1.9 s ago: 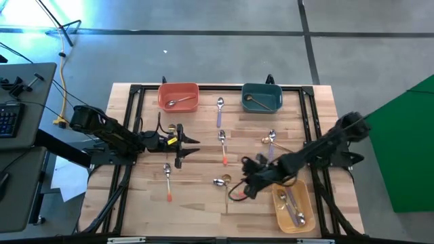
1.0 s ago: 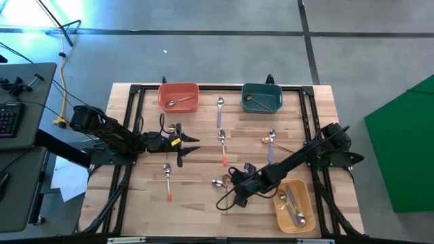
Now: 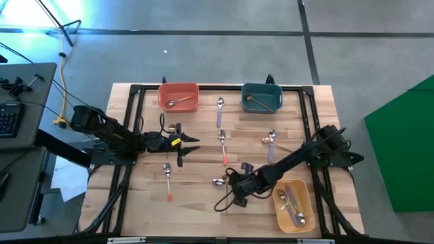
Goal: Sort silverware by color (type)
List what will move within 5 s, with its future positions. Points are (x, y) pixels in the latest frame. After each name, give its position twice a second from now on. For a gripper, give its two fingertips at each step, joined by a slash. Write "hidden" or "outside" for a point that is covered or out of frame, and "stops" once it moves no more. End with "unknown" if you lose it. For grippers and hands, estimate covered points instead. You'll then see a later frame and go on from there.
orange-handled spoon: (229, 186) (231, 165) (222, 137) (208, 124) (201, 123) (209, 124) (212, 126) (212, 126) (211, 124) (211, 122) hidden
robot's left gripper: (200, 141)/(200, 147) (200, 141)/(200, 146) (201, 140)/(201, 146) (200, 135)/(200, 141) (197, 122)/(199, 127) (195, 122)/(198, 130) (207, 117)/(211, 126) (210, 119)/(211, 123) (210, 118)/(210, 118) (208, 114)/(208, 114) (199, 108)/(199, 108)
robot's right gripper: (234, 187)/(235, 186) (235, 164)/(235, 164) (220, 134)/(220, 133) (209, 123)/(209, 123) (199, 123)/(200, 122) (208, 122)/(208, 122) (210, 125)/(211, 125) (210, 126)/(210, 126) (210, 126)/(210, 124) (210, 126)/(213, 120) (211, 124)/(215, 119)

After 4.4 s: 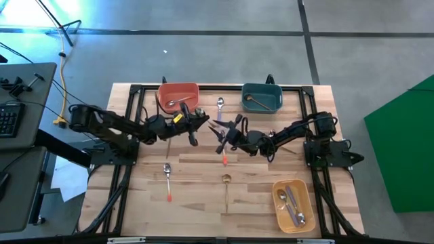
orange-handled spoon: (211, 122) hidden hidden hidden hidden hidden hidden hidden (182, 100) stops
robot's left gripper: (209, 116)/(209, 116) (202, 109)/(202, 109) (184, 95)/(184, 95) (186, 98)/(186, 98) (186, 103)/(186, 103) (181, 100)/(181, 100) (179, 96)/(180, 99) (187, 92)/(188, 94) (188, 98)/(189, 98) (192, 105)/(192, 106) (192, 105)/(192, 106)
robot's right gripper: (210, 126)/(213, 121) (211, 125)/(214, 119) (221, 119)/(222, 118) (232, 119)/(232, 119) (234, 117)/(234, 117) (234, 117)/(234, 117) (234, 117)/(234, 117) (236, 118)/(236, 118) (245, 118)/(245, 118) (265, 130)/(267, 128) (276, 145)/(280, 139)

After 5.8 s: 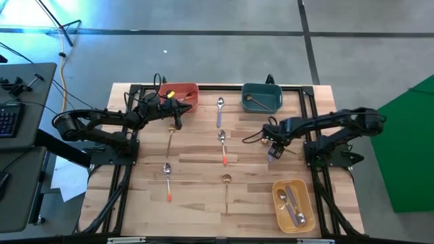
gold spoon: (278, 146) (277, 148) (266, 126) (261, 106) stops
robot's left gripper: (192, 106)/(192, 107) (193, 107)/(193, 108) (193, 108)/(194, 109) (194, 109)/(194, 110) (194, 110)/(194, 110) (194, 112)/(195, 113) (197, 122)/(198, 123) (200, 131)/(200, 132) (200, 127)/(200, 127) (208, 123)/(208, 124) (219, 126)/(219, 126)
robot's right gripper: (277, 148)/(281, 142) (278, 148)/(279, 146) (271, 137)/(271, 137) (262, 100)/(262, 100) (262, 98)/(262, 98) (266, 97)/(267, 95) (250, 108)/(250, 108) (241, 120)/(241, 120) (245, 120)/(245, 120) (245, 126)/(245, 126) (248, 129)/(248, 129)

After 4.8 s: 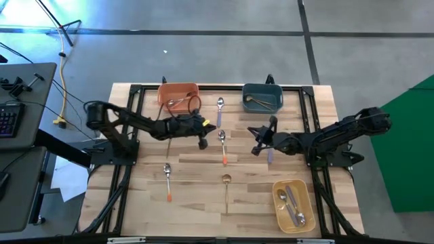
purple-handled spoon: (220, 113) (220, 113) (221, 113) (221, 113) (224, 114) (216, 124) (218, 131) (218, 131) (218, 131) (217, 129) (218, 122)
robot's left gripper: (215, 127)/(216, 128) (219, 116)/(220, 118) (219, 111)/(223, 116) (218, 114)/(220, 118) (217, 115)/(217, 115) (214, 121)/(214, 121) (209, 128)/(209, 128) (206, 130)/(206, 130) stops
robot's right gripper: (248, 128)/(248, 128) (248, 129)/(248, 129) (248, 129)/(248, 129) (248, 129)/(248, 129) (248, 129)/(248, 129) (247, 135)/(247, 134) (235, 135)/(237, 129) (230, 125)/(234, 119) (230, 128)/(235, 122) (232, 124)/(232, 123) (231, 119)/(232, 119)

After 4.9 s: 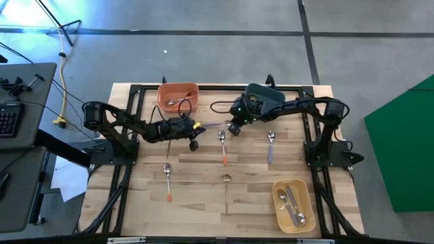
purple-handled spoon: (217, 124) (220, 114) (219, 114) (220, 113) (222, 114) (225, 115) (226, 117) (238, 128) (270, 160) (287, 186) (290, 199)
robot's right gripper: (232, 121)/(232, 121) (235, 123)/(235, 123) (224, 116)/(225, 110) (222, 114)/(223, 109) (224, 114)/(224, 112) (229, 116)/(229, 115) (230, 121)/(230, 121) (239, 122)/(239, 122) (274, 167)/(274, 167) (303, 207)/(303, 207) (297, 205)/(299, 204)

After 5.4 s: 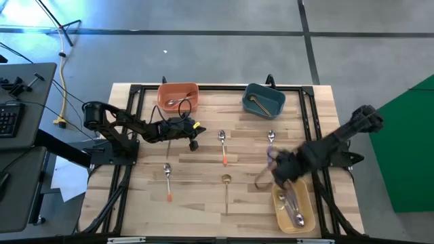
gold spoon: (170, 140) (170, 140) (170, 140) (170, 140) (170, 140) (170, 140) (170, 140) (170, 140) (170, 141) (171, 140) (181, 140)
robot's left gripper: (206, 129)/(206, 129) (206, 129)/(206, 129) (206, 129)/(206, 129) (205, 131)/(205, 131) (195, 136)/(195, 136) (175, 138)/(175, 139) (171, 133)/(175, 137) (170, 133)/(175, 136) (169, 136)/(173, 138) (170, 139)/(170, 139) (190, 135)/(190, 135)
robot's right gripper: (292, 180)/(294, 178) (271, 121)/(271, 121) (276, 113)/(276, 113) (277, 105)/(277, 105) (258, 104)/(258, 104) (255, 104)/(255, 104) (256, 104)/(256, 104) (256, 100)/(256, 100) (256, 94)/(256, 94) (254, 97)/(254, 97) (246, 104)/(246, 104)

